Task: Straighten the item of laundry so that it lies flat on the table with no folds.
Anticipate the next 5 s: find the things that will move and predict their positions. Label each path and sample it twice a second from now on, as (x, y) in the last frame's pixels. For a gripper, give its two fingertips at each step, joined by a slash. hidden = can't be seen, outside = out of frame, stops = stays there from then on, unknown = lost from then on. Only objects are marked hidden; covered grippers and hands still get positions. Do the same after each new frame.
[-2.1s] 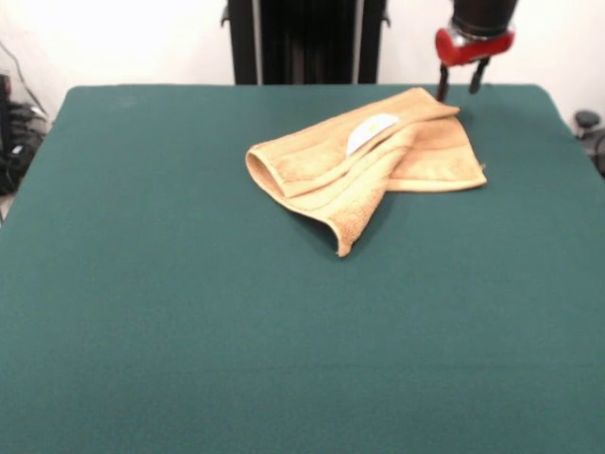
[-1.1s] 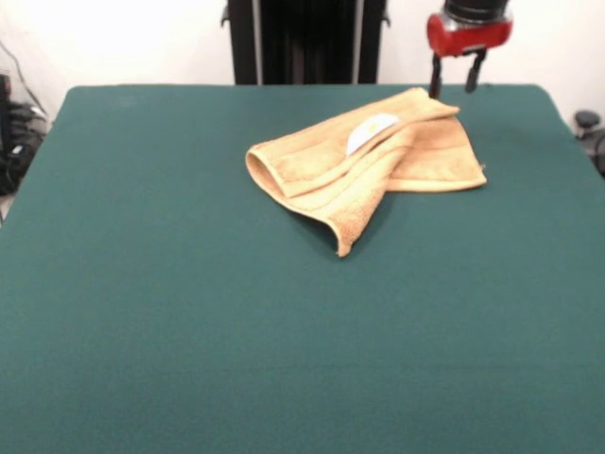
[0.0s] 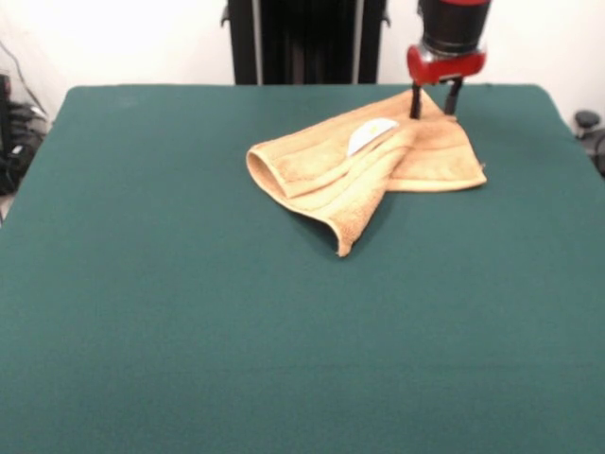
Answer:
gripper: (446, 118)/(421, 122) (445, 119)/(420, 123) (446, 118)/(421, 122) (446, 118)/(421, 122) (436, 120)/(426, 122) (430, 121)/(429, 121) (425, 119)/(425, 119) (412, 107)/(412, 107) (404, 97)/(404, 98) (402, 92)/(402, 92) (405, 71)/(405, 71)

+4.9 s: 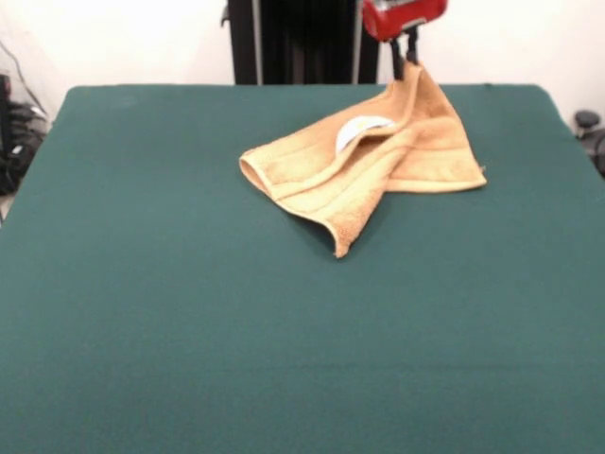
orange towel: (367, 159) (364, 155) (356, 150) (351, 146) (345, 138) (337, 126) (324, 120) (314, 113) (314, 99) (292, 98) (282, 99)
gripper: (409, 75)/(409, 75) (397, 61)/(397, 61) (370, 49)/(369, 49) (363, 43)/(363, 43) (353, 32)/(353, 32) (356, 6)/(356, 6) (328, 1)/(328, 1) outside outside outside outside

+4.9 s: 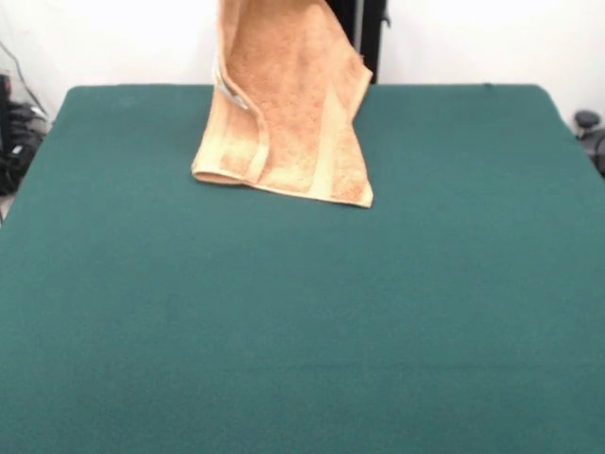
orange towel: (282, 98) (281, 100) (280, 105) (279, 108) (281, 107) (283, 105) (282, 106) (280, 105) (268, 108) (252, 109) (236, 110)
gripper: outside outside (247, 1)/(247, 1) (248, 1)/(248, 1) outside outside (248, 12)/(248, 12) (243, 22)/(242, 22) (223, 10)/(223, 10) outside outside

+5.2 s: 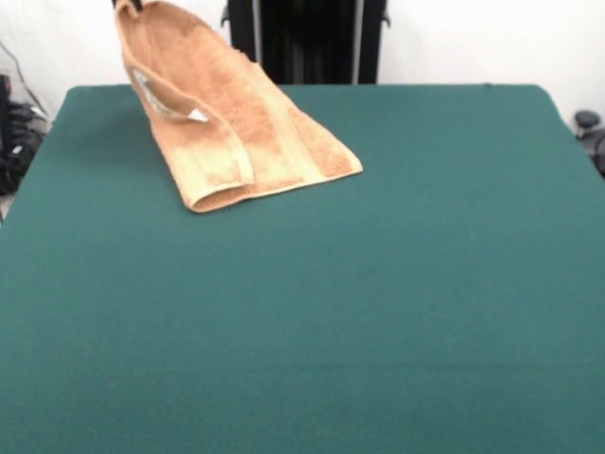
orange towel: (227, 113) (225, 126) (233, 131) (234, 131) (233, 131) (228, 129) (223, 125) stops
gripper: (137, 11)/(137, 11) (149, 60)/(148, 60) (180, 90)/(180, 90) (184, 91)/(184, 91) (169, 78)/(169, 78) (140, 54)/(140, 54) (118, 58)/(118, 59) (124, 75)/(124, 75) (127, 88)/(127, 89) (119, 98)/(119, 98) (114, 109)/(114, 109)

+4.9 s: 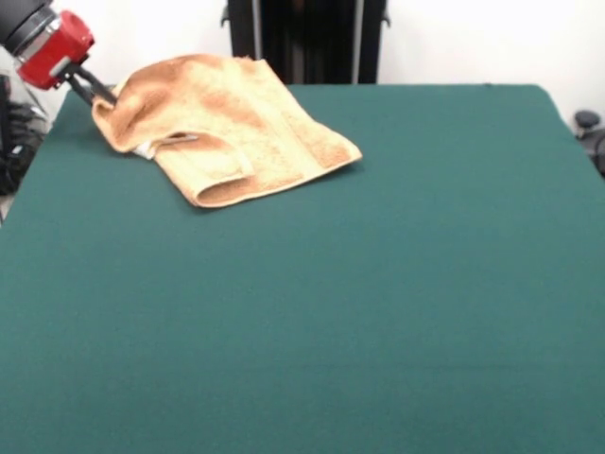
orange towel: (223, 128) (221, 133) (180, 143) (147, 145) (138, 145) stops
gripper: (117, 103)/(117, 103) (107, 116)/(107, 116) (85, 121)/(84, 121) (40, 115)/(40, 115) (15, 112)/(14, 112) (3, 116)/(3, 116) (5, 118)/(4, 118) (21, 117)/outside (20, 117)/outside (21, 84)/outside (3, 6)/outside

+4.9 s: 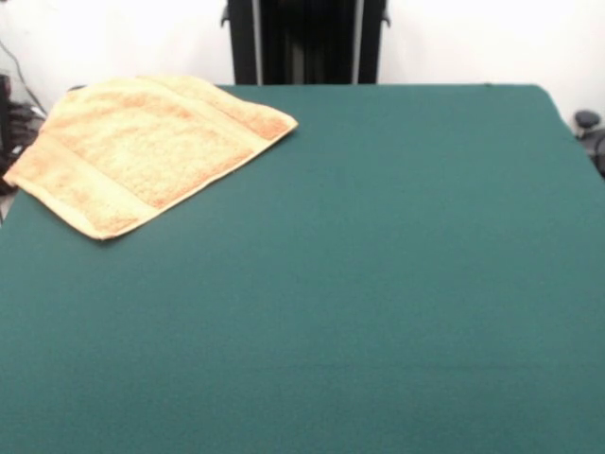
gripper: outside outside outside outside outside (292, 34)/(258, 32) (299, 73)/(269, 73) (322, 106)/(294, 107) (326, 122)/(298, 123) (310, 131)/(282, 131) (292, 133)/(263, 132)

